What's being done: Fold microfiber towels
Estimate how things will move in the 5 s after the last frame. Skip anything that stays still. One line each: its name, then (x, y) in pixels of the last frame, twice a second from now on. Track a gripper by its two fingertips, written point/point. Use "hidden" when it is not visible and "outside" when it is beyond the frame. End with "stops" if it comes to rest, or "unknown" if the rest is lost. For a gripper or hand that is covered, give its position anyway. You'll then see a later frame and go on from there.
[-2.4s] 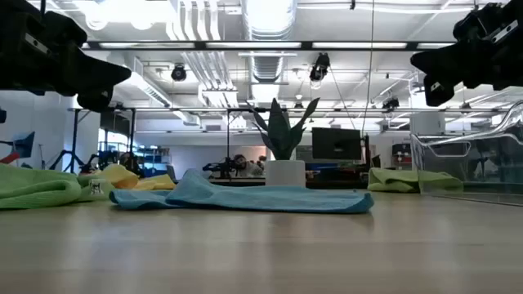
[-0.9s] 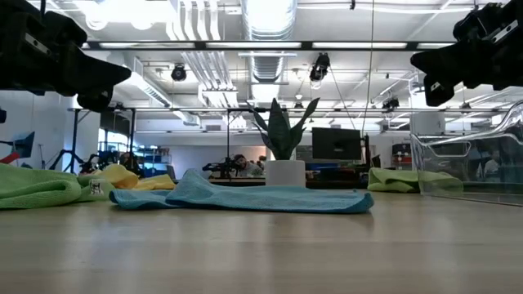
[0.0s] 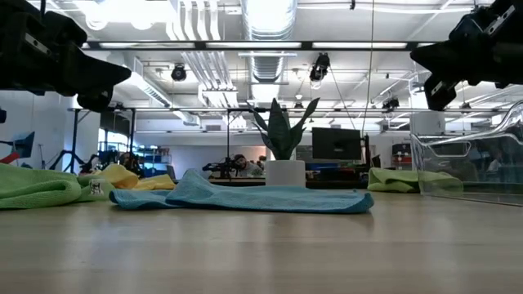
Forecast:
blue microfiber towel: (241, 196) (241, 196) (241, 196) (241, 196) (241, 196) (249, 192) (261, 186) (265, 182) (262, 181) (266, 134) (269, 86)
robot's left gripper: (130, 89)/(130, 89) (130, 89)/(130, 89) (130, 89)/(130, 89) (130, 89)/(130, 89) (130, 89)/(130, 89) (108, 30)/(108, 30) (180, 122)/(174, 118) (184, 189)/(171, 196) (184, 187)/(183, 188) (181, 37)/(181, 37) outside
robot's right gripper: (408, 56)/(408, 56) (400, 44)/(400, 44) outside (402, 156)/(362, 147) (371, 205)/(355, 194) (371, 202)/(370, 201) (373, 148)/(373, 148) (386, 157)/(386, 157) (388, 152)/(388, 152) (394, 71)/(394, 71) outside

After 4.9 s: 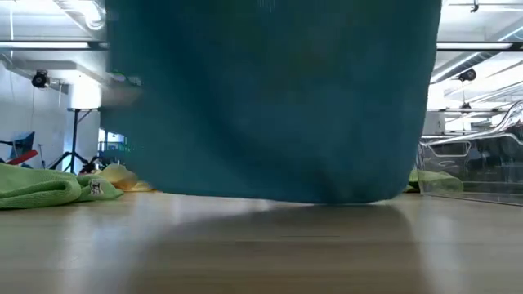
blue microfiber towel: (271, 86) (258, 87) (245, 89) (247, 121) (261, 170) (262, 180) (264, 193) stops
robot's left gripper: outside (170, 59)/(170, 59) outside outside (155, 97)/(155, 97) (137, 120)/(137, 120) (131, 169)/(131, 169) (136, 152)/(136, 152) (128, 169)/(128, 169) (130, 161)/(130, 161) (139, 127)/(139, 127)
robot's right gripper: outside (359, 76)/(359, 76) (360, 22)/(360, 22) outside (382, 110)/(382, 110) (406, 136)/(406, 136) (429, 171)/(429, 171) (440, 162)/(440, 161) (456, 194)/(456, 194) (459, 193)/(459, 193) (457, 162)/(457, 162)

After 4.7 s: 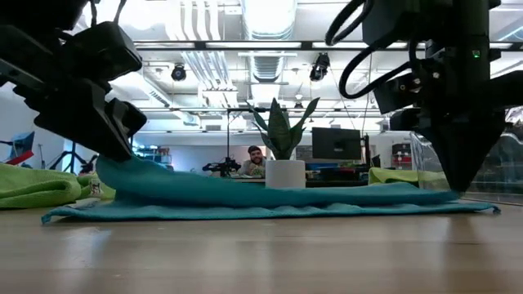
robot's left gripper: (130, 160)/(130, 160) (128, 124)/(128, 124) (115, 160)/(114, 160) (145, 117)/(132, 108) (120, 153)/(101, 145) (90, 199)/(65, 206) (92, 181)/(85, 182) (67, 192)/(60, 194) (102, 193)/(74, 205) (119, 188)/(92, 201) (106, 184)/(105, 185)
robot's right gripper: (460, 190)/(460, 190) (466, 153)/(466, 153) (469, 186)/(467, 186) (411, 157)/(399, 155) (456, 171)/(433, 169) (454, 172)/(433, 170) (452, 173)/(434, 171) (452, 173)/(434, 171) (452, 173)/(434, 171) (455, 175)/(437, 173) (456, 176)/(438, 173)

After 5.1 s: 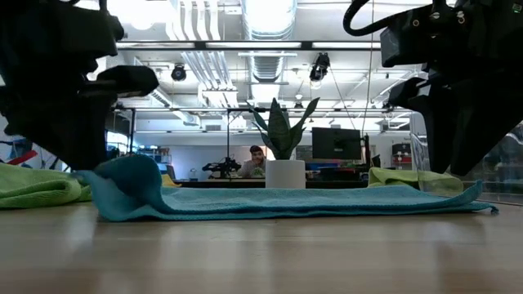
blue microfiber towel: (269, 201) (267, 201) (264, 202) (262, 203) (261, 203) (252, 200) (244, 203) (238, 204) (233, 206) (229, 207) (216, 207)
robot's left gripper: (103, 178)/(102, 178) (82, 152)/(82, 152) (87, 160)/(87, 160) (115, 166)/(104, 168) (136, 176)/(131, 178) (118, 121)/(117, 121) (88, 167)/(88, 167) (56, 231)/(56, 231) (13, 248)/(13, 248) (12, 249)/(12, 249) (5, 251)/(5, 251)
robot's right gripper: (455, 176)/(438, 173) (463, 187)/(445, 183) (435, 192)/(421, 188) (433, 191)/(419, 188) (433, 191)/(419, 188) (433, 191)/(419, 188) (432, 192)/(418, 188) (426, 192)/(413, 188) (454, 213)/(440, 208) (404, 189)/(396, 183) (341, 205)/(341, 200)

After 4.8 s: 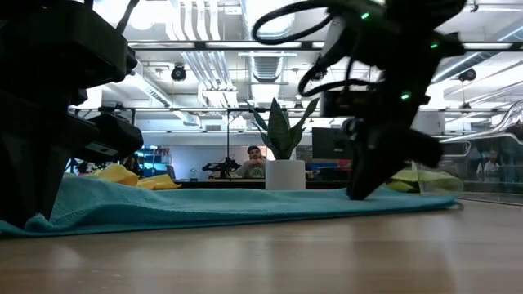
blue microfiber towel: (226, 207) (203, 207) (201, 207) (199, 207) (183, 207) (152, 210) (145, 212) (145, 213) (250, 190) (280, 182) (268, 187)
robot's left gripper: (11, 249)/(11, 249) outside (70, 143)/(69, 142) (66, 154)/(36, 146) (92, 222)/(79, 230) (73, 193)/(45, 183) (15, 180)/outside (12, 169)/outside (146, 63)/(131, 49) (183, 44)/(176, 28) (178, 42)/(168, 24)
robot's right gripper: (352, 205)/(349, 199) (336, 183)/(338, 179) (334, 185)/(333, 183) (333, 191)/(332, 189) (326, 221)/(325, 216) (327, 163)/(330, 163) (273, 182)/(286, 182) (266, 209)/(272, 208) (310, 145)/(310, 145) (289, 131)/(290, 131) (254, 164)/(254, 164)

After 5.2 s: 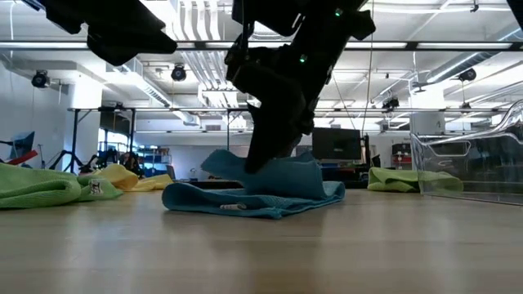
blue microfiber towel: (261, 189) (258, 194) (254, 198) (252, 200) (253, 201) (253, 200) (257, 184) (250, 193) (221, 201) (224, 199) (226, 198)
robot's left gripper: (176, 48)/(167, 32) (149, 68)/(129, 46) (156, 213)/(146, 216) (171, 197)/(164, 199) (174, 215)/(170, 219) (174, 216)/(169, 220) (173, 217)/(169, 221) (174, 216)/(170, 220) (106, 183)/(84, 172) (149, 134)/(136, 123) (136, 181)/(122, 176)
robot's right gripper: (249, 172)/(250, 171) (250, 159)/(252, 159) (244, 159)/(249, 161) (238, 151)/(247, 156) (227, 208)/(236, 201) (225, 201)/(229, 199) (219, 158)/(219, 158) (212, 186)/(215, 186) (237, 113)/(247, 118) (211, 164)/(225, 164) (218, 187)/(227, 187)

